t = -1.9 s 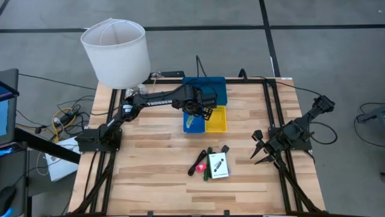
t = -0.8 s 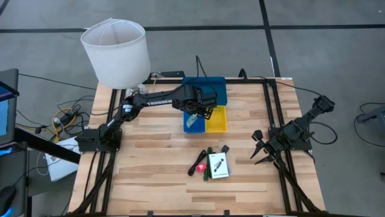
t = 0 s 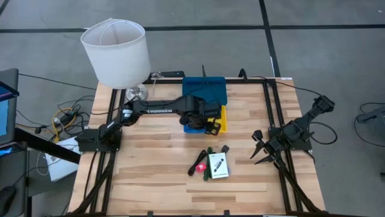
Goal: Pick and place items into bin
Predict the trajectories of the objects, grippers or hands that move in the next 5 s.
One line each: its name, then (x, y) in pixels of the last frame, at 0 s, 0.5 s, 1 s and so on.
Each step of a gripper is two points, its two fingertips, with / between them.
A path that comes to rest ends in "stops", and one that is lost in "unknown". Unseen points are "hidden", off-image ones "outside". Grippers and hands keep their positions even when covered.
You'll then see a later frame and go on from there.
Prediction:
robot's left gripper: (200, 129)/(207, 132) (198, 126)/(206, 130) (181, 134)/(190, 138) (180, 156)/(188, 162) (190, 148)/(198, 154) (187, 156)/(188, 168) (179, 196)/(172, 208) (154, 180)/(144, 192) (153, 161)/(143, 172) (139, 140)/(131, 151) (143, 140)/(136, 151)
robot's right gripper: (254, 164)/(250, 159) (254, 164)/(250, 159) (254, 164)/(250, 159) (254, 164)/(250, 159) (254, 164)/(250, 159) (254, 164)/(250, 159) (254, 164)/(250, 159) (263, 159)/(258, 153) (264, 158)/(259, 153) (253, 147)/(251, 141) (239, 142)/(239, 136)

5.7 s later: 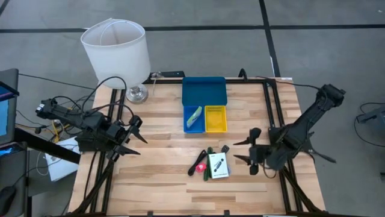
robot's left gripper: (147, 143)/(141, 153) (147, 143)/(141, 153) (147, 143)/(141, 153) (147, 143)/(141, 153) (147, 143)/(141, 153) (148, 143)/(141, 153) (148, 144)/(142, 154) (148, 144)/(142, 154) (149, 142)/(143, 152) (141, 118)/(139, 128) (135, 125)/(132, 135)
robot's right gripper: (234, 155)/(233, 145) (236, 164)/(235, 153) (232, 172)/(231, 161) (231, 180)/(231, 169) (230, 189)/(232, 178) (224, 200)/(229, 190) (220, 194)/(226, 185) (225, 185)/(229, 175) (234, 177)/(238, 168) (231, 180)/(235, 170) (225, 182)/(229, 172)

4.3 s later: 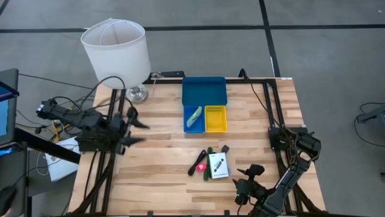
robot's left gripper: (150, 128)/(147, 139) (134, 125)/(130, 135) (140, 130)/(137, 139) (147, 128)/(145, 137) (147, 130)/(146, 139) stops
robot's right gripper: (233, 179)/(237, 169) (228, 180)/(232, 170) (221, 184)/(224, 173) (230, 180)/(232, 170) (230, 178)/(233, 168) (228, 178)/(231, 168) (231, 177)/(234, 166) (239, 181)/(243, 171) (237, 182)/(241, 172) (233, 177)/(236, 168) (231, 182)/(232, 173)

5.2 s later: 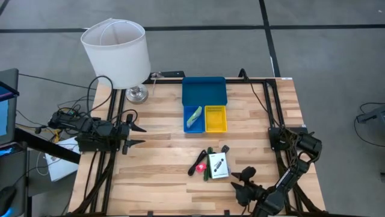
robot's right gripper: (231, 182)/(231, 173) (227, 174)/(227, 164) (216, 163)/(216, 151) (214, 157)/(212, 145) (219, 149)/(216, 139) (220, 148)/(216, 141) (216, 146)/(212, 139) (216, 149)/(212, 141) (218, 154)/(214, 147) stops

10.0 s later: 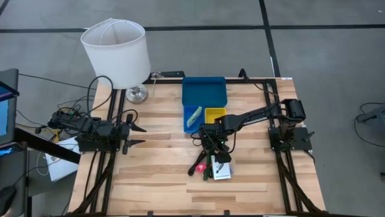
black-handled tool: (218, 162) (218, 162) (218, 162) (218, 162) (218, 162) (218, 162) (219, 163) (223, 163) (227, 162) (227, 162) hidden
robot's right gripper: (216, 162)/(212, 154) (216, 162)/(211, 155) (215, 162)/(211, 155) (216, 164)/(212, 156) (215, 165)/(211, 157) (214, 163)/(212, 159) (212, 161)/(212, 160) (213, 160)/(213, 160) (212, 160)/(212, 160) (215, 154)/(215, 154) (224, 160)/(225, 160)

